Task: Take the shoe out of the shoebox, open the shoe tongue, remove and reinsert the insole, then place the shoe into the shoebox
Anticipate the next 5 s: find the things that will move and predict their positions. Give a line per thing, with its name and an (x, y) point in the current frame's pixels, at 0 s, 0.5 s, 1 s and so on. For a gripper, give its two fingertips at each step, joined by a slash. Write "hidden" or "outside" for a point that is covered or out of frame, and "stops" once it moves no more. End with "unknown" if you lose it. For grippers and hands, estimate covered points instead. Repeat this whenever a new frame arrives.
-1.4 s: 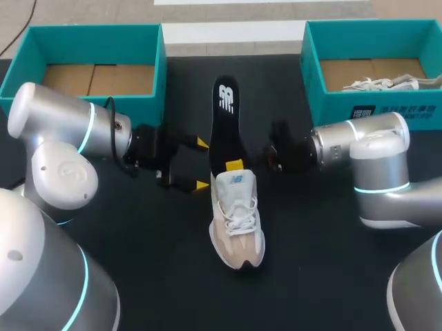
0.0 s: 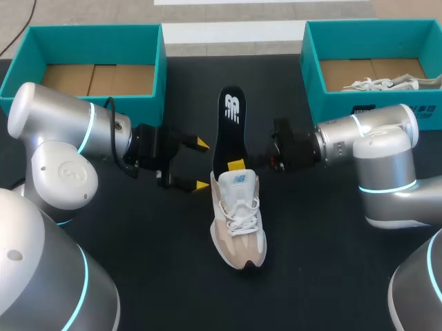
black insole with white logo: (233, 152) (234, 161) (234, 163) (234, 166) (234, 172) (234, 177) (234, 183) (235, 190) (235, 197) (236, 203) (236, 204)
robot's right gripper: (228, 171)/(228, 170) (229, 184)/(229, 183) (232, 166)/(232, 163) (232, 171)/(232, 170) (232, 182)/(232, 182) (230, 172)/(230, 170) (225, 182)/(225, 182) (226, 185)/(227, 184) (227, 181)/(227, 181) (227, 194)/(227, 194) (227, 179)/(228, 178)

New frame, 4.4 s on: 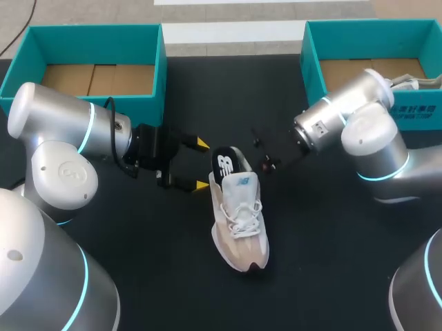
robot's left gripper: (206, 154)/(206, 186) (206, 154)/(206, 186) (206, 154)/(206, 186) (206, 154)/(206, 186) (206, 154)/(206, 186) (206, 154)/(206, 186) (206, 154)/(206, 186) (202, 140)/(197, 174) (167, 110)/(160, 144) (154, 105)/(148, 140) (154, 105)/(148, 141)
robot's right gripper: (227, 194)/(227, 194) (226, 181)/(227, 180) (229, 187)/(230, 187) (228, 190)/(230, 189) (230, 171)/(231, 169) (236, 151)/(238, 148) (254, 146)/(256, 146) (252, 152)/(252, 152) (250, 150)/(250, 150) (244, 158)/(244, 158) (225, 171)/(225, 171)

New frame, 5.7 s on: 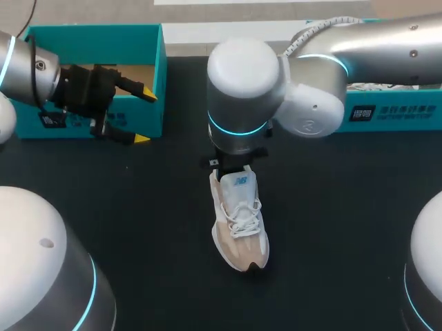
robot's right gripper: (230, 179)/(230, 179) (231, 190)/(231, 190) (233, 191)/(233, 191) (228, 180)/(228, 180) (229, 178)/(229, 178) (228, 180)/(228, 180) (229, 183)/(229, 183) (234, 184)/(234, 184) (235, 192)/(240, 192) (220, 199)/(251, 194) (216, 200)/(252, 194)

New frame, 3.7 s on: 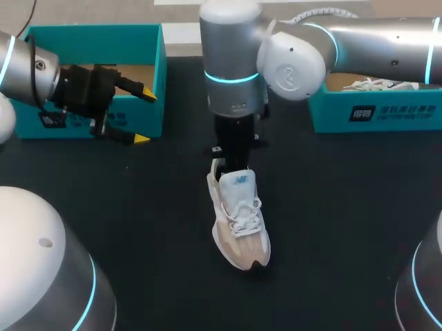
robot's right gripper: (236, 186)/(236, 186) (229, 197)/(245, 195) (216, 200)/(252, 194) (213, 196)/(248, 190) (216, 198)/(252, 192) (218, 200)/(256, 193) (230, 197)/(256, 192) (232, 192)/(243, 189) (230, 192)/(242, 188) (222, 185)/(243, 168) (224, 185)/(236, 151)

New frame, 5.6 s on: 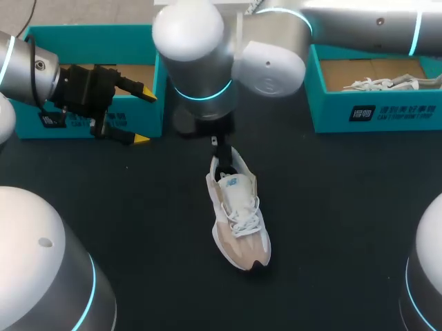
white and beige sneaker: (238, 209) (238, 209) (237, 211) (244, 191) (252, 172) (281, 143) (328, 111) (357, 98) (398, 71) (420, 55) (437, 42)
black insole with white logo: (238, 212) (238, 212) (237, 214) (244, 195) (252, 176) (268, 159) hidden hidden hidden hidden hidden
robot's right gripper: (229, 164)/(225, 131) (229, 172)/(225, 148) (231, 166)/(231, 161) (232, 145)/(232, 139) (248, 107)/(248, 101) (272, 85)/(271, 79) (315, 61)/(313, 55) (349, 45)/(347, 39) (379, 31)/(377, 27) (389, 25)/(388, 20) (416, 14)/(414, 9)

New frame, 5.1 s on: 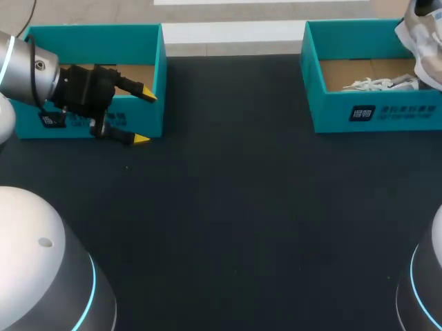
white and beige sneaker: (441, 39) (431, 37) (411, 34) (395, 28) (387, 21) (382, 19) (381, 29) (379, 38) (378, 47) (376, 55) (373, 63)
black insole with white logo: hidden hidden hidden hidden hidden (381, 27) (379, 37) (378, 45) (376, 53) (374, 61) (372, 68)
robot's right gripper: (419, 12)/(417, 8) (429, 8)/(429, 4) (440, 7)/outside (440, 6)/outside (438, 7)/outside (438, 12)/outside (436, 26)/(441, 25) (433, 36)/(438, 35) (430, 45)/(435, 44) (425, 52)/(430, 51) (419, 60)/(424, 59)

